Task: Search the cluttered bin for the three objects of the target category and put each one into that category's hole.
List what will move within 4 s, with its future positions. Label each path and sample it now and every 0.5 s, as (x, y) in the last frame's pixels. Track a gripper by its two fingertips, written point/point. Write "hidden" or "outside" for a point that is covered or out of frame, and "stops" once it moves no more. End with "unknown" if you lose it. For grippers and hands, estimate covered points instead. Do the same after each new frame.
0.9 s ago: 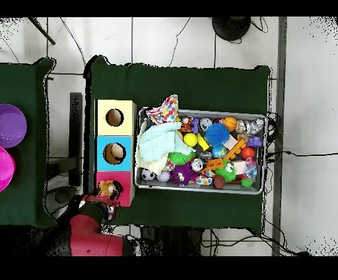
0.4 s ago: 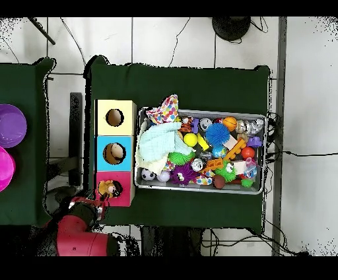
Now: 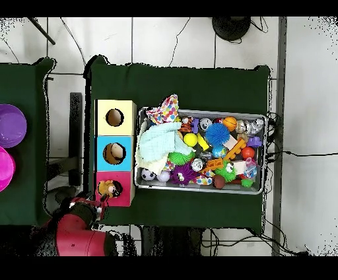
gripper: (97, 191)/(108, 193) (102, 189)/(113, 191) (101, 187)/(112, 189) (100, 185)/(111, 187) (102, 185)/(113, 187) (105, 185)/(115, 187) (108, 184)/(119, 187) (110, 185)/(120, 187) (117, 173)/(127, 176)

